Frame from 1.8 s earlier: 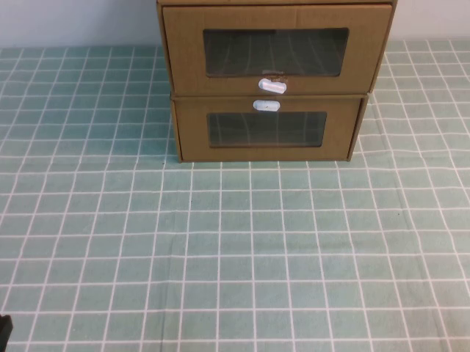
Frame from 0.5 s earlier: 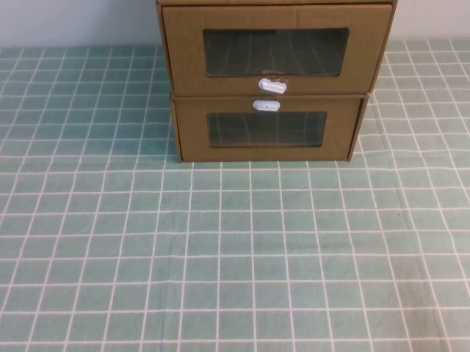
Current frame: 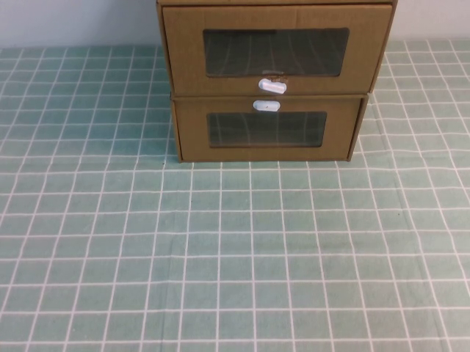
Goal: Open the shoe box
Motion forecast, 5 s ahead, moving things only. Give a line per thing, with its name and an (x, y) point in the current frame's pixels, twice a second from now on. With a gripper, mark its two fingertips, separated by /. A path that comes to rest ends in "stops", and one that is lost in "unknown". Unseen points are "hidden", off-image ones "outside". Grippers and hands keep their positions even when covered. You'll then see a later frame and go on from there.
brown cardboard shoe box drawer: (277, 50) (277, 50) (277, 50) (278, 51) (278, 53) (278, 55) (277, 53) (279, 58) (280, 59) (280, 59) (280, 77)
left gripper: outside outside outside outside outside outside (229, 1)/(219, 0) (235, 4)/(229, 0) (239, 7)/(236, 1) (239, 7)/(236, 1) (231, 3)/(225, 0)
right gripper: outside outside outside outside (297, 153)/(305, 99) (312, 102)/(315, 65) (291, 112)/(299, 84) (273, 113)/(279, 91) (273, 102)/(276, 85) (275, 99)/(278, 88) (273, 137)/(276, 128)

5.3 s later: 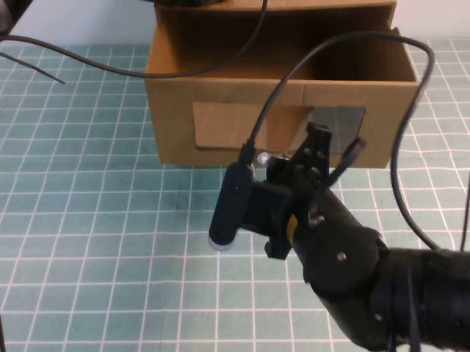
left gripper: (225, 1)/(216, 0) (225, 1)/(216, 0) (221, 1)/(212, 0) (187, 10)/(183, 2) (135, 25)/(138, 7) outside outside outside outside outside outside
right gripper: (272, 166)/(275, 157) (273, 170)/(276, 161) (282, 193)/(291, 166) outside outside outside outside outside outside outside outside

